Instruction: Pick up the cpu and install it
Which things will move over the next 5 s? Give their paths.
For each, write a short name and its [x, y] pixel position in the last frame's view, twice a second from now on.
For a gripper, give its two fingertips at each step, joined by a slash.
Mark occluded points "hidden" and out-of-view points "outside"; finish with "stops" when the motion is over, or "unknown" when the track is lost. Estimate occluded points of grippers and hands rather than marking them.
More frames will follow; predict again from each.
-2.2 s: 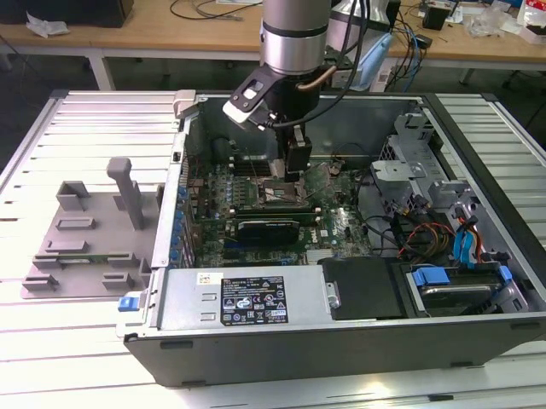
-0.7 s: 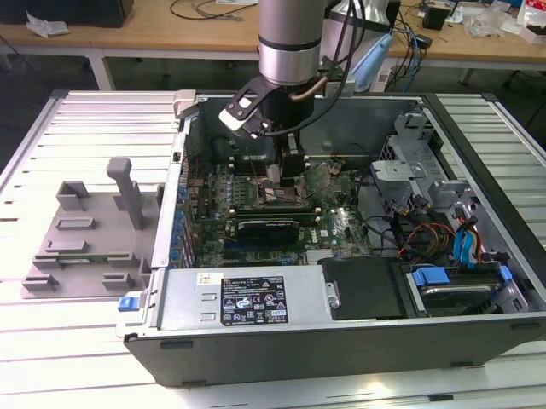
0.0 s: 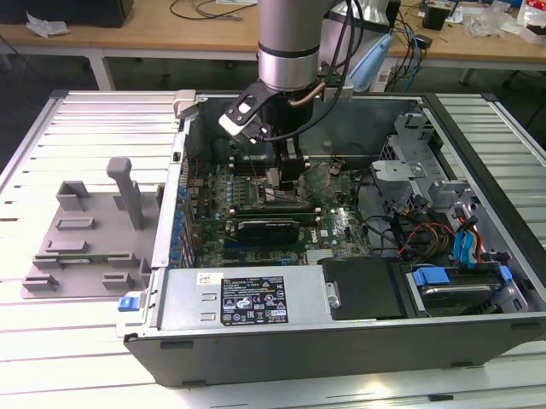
silver CPU chip: [281, 176] [280, 175] [280, 176] [280, 177] [279, 182] [279, 186] stops
gripper: [286, 190]/[282, 172] [285, 188]/[281, 171] [285, 189]/[281, 171] [284, 190]/[280, 172] [284, 193]/[280, 176] [283, 197]/[279, 180] [283, 199]/[279, 182] stops

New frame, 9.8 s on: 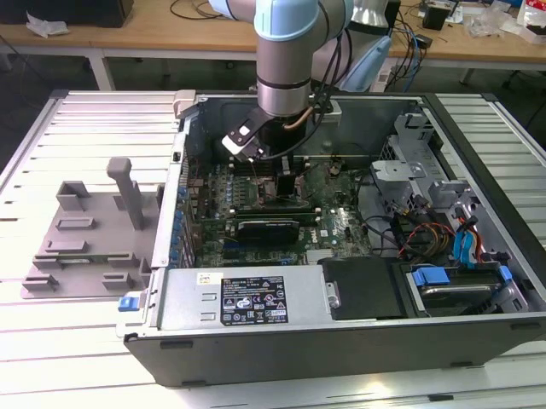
gripper: [283, 202]/[279, 183] [283, 200]/[279, 181] [283, 197]/[280, 178] [283, 196]/[280, 178] [282, 192]/[281, 185] [280, 188]/[280, 188] [280, 191]/[280, 190] [279, 191]/[279, 191] [280, 186]/[280, 186] [281, 180]/[280, 179] [281, 177]/[281, 176]

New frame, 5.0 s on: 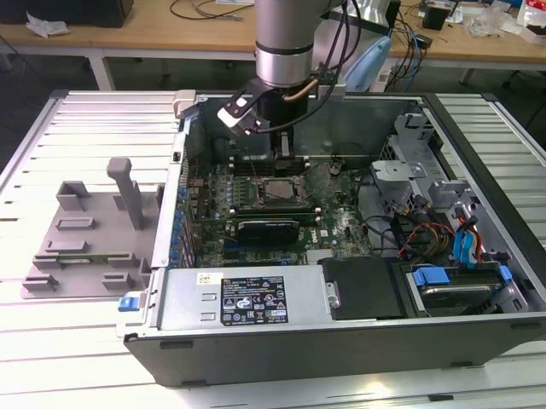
gripper: [281, 177]/[281, 176] [282, 177]/[282, 176] [282, 177]/[282, 176] [283, 177]/[283, 176] [284, 165]/[284, 165] [285, 163]/[285, 163] [292, 163]/[291, 162] [305, 162]/[305, 162] [316, 162]/[316, 162] [332, 163]/[332, 162] [340, 165]/[340, 165]

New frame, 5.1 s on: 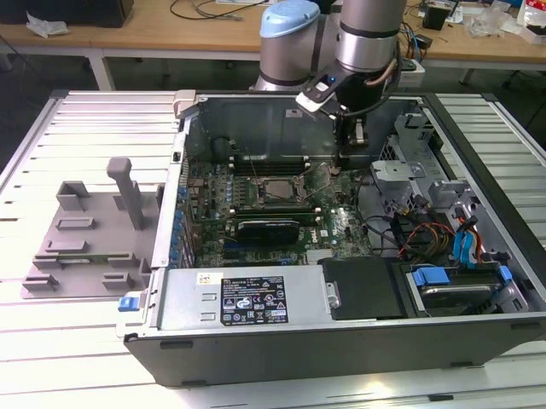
metal CPU socket load plate: [316, 180] [312, 179] [308, 178] [304, 177] [300, 177] [293, 180] [283, 188] stops
gripper: [341, 166]/[341, 166] [340, 172]/[340, 171] [338, 174]/[338, 174] [324, 175]/[324, 174] [314, 175]/[314, 175] [311, 175]/[311, 175] [302, 176]/[302, 175] [293, 176]/[293, 176] stops

